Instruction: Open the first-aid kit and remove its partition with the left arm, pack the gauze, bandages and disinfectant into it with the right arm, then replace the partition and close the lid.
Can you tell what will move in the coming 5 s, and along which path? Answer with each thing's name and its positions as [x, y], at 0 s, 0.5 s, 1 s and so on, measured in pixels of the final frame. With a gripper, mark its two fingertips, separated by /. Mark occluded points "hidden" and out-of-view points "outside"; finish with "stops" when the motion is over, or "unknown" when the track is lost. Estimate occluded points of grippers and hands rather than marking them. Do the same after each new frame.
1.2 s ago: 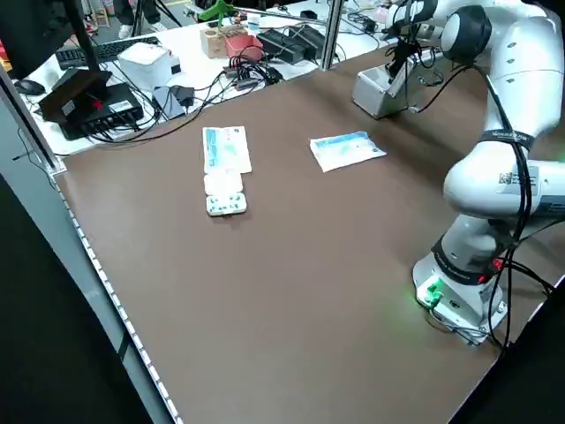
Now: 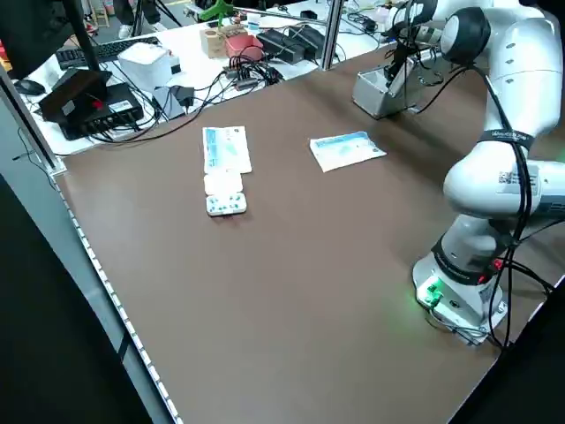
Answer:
black robot gripper: [388, 83]/[397, 79] [388, 72]/[399, 68] [389, 61]/[400, 57] [400, 55]/[411, 51] [418, 51]/[428, 48] [435, 48]/[445, 45] [435, 61]/[442, 57] [423, 57]/[430, 53] [409, 45]/[417, 41] [395, 33]/[403, 29] outside

